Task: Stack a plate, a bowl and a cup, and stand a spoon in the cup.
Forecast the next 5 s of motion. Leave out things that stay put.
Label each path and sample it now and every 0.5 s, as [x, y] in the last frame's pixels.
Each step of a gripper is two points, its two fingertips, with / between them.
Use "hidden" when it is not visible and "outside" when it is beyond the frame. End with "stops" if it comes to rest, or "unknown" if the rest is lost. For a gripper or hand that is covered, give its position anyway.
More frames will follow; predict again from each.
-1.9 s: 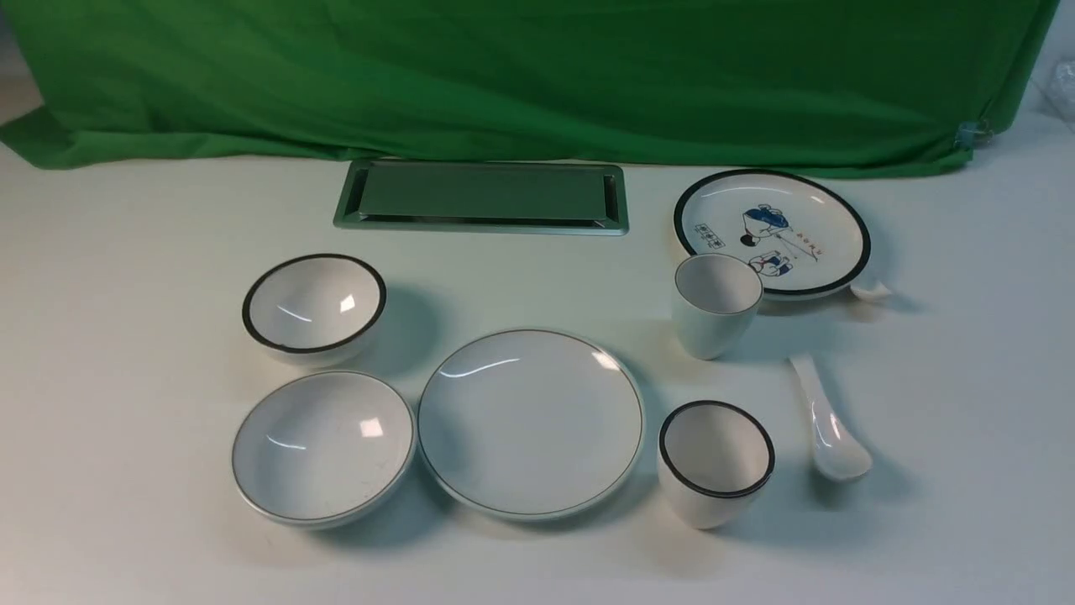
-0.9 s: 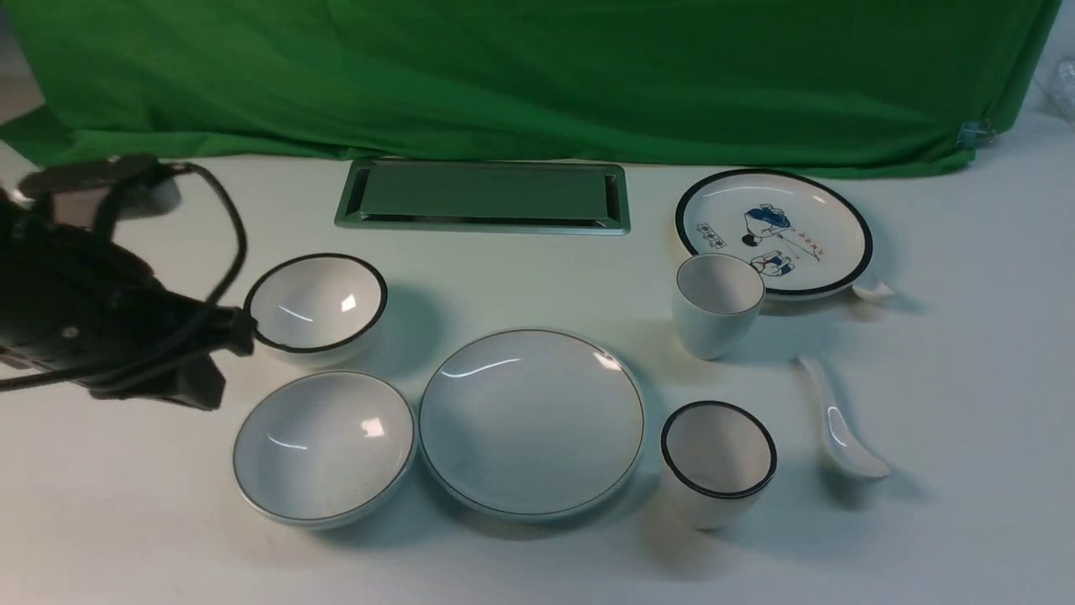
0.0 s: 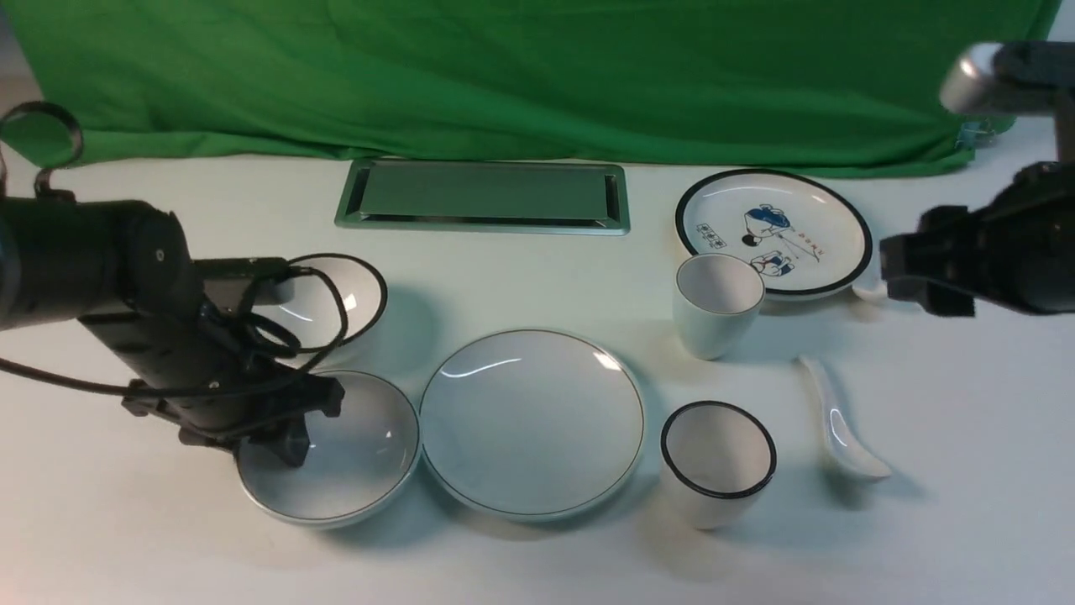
white bowl with thin rim: [328, 449] [373, 356] [494, 386] [515, 399] stops
white cup with thin rim: [717, 304] [717, 304] [717, 304] [725, 237] [606, 293] [516, 356] [518, 375] stops
white ceramic spoon: [838, 423] [835, 423] [834, 423] [838, 423] [838, 423] [838, 423] [838, 423] [836, 423] [835, 382] [719, 285] [523, 251]
robot's left gripper: [265, 455]/[299, 457] [308, 348]/[315, 348] [458, 392]/[464, 392] [449, 378]/[490, 377] [320, 255]/[334, 257] [109, 152]/[110, 152] [101, 146]/[102, 146] [119, 147]/[119, 147] [131, 133]/[132, 133] [150, 127]/[151, 126] [177, 177]/[178, 177]
robot's right gripper: [904, 277]/[972, 276] [789, 246]/[846, 245] [736, 302]/[786, 303] [753, 258]/[762, 258] [625, 250]/[635, 247] [544, 354]/[556, 348] [593, 302]/[632, 276] [838, 345]/[894, 335] [805, 396]/[834, 393] [691, 133]/[712, 132] [472, 196]/[495, 186]

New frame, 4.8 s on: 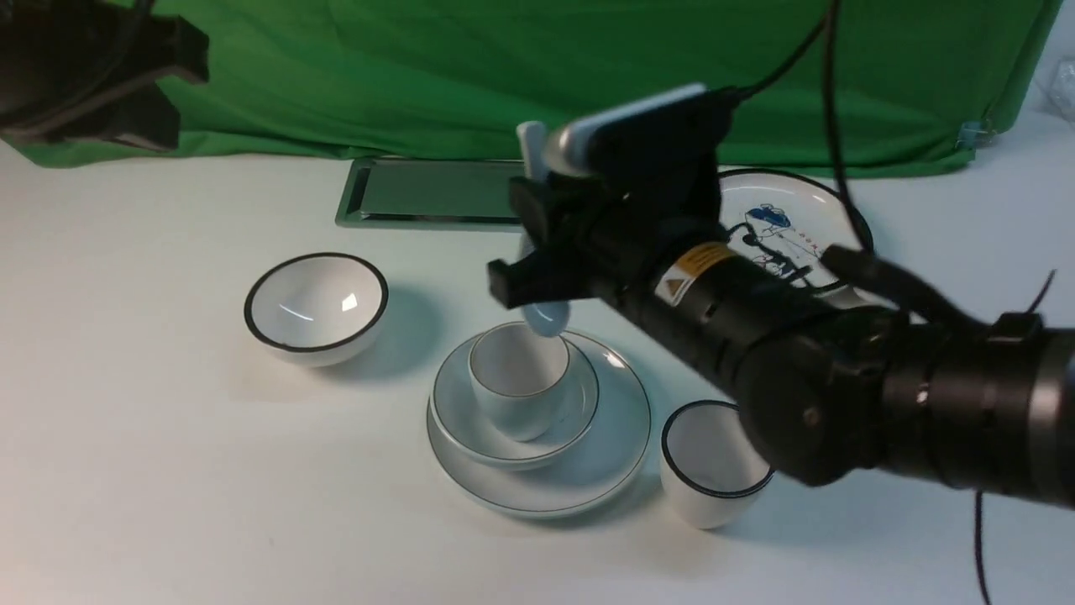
white ceramic spoon: [539, 234] [499, 277] [500, 313] [498, 326] stops
robot's left gripper: [161, 128]/[161, 128] [189, 211]/[190, 211] [188, 208]/[188, 208] [141, 135]/[142, 135] [11, 2]/[11, 2] [9, 333]/[10, 333] [3, 374]/[4, 374] outside outside stops
robot's right gripper: [517, 184]/[540, 176] [467, 236]/[489, 226] [461, 281]/[494, 261] [614, 117]/[620, 114] outside outside outside outside outside outside outside

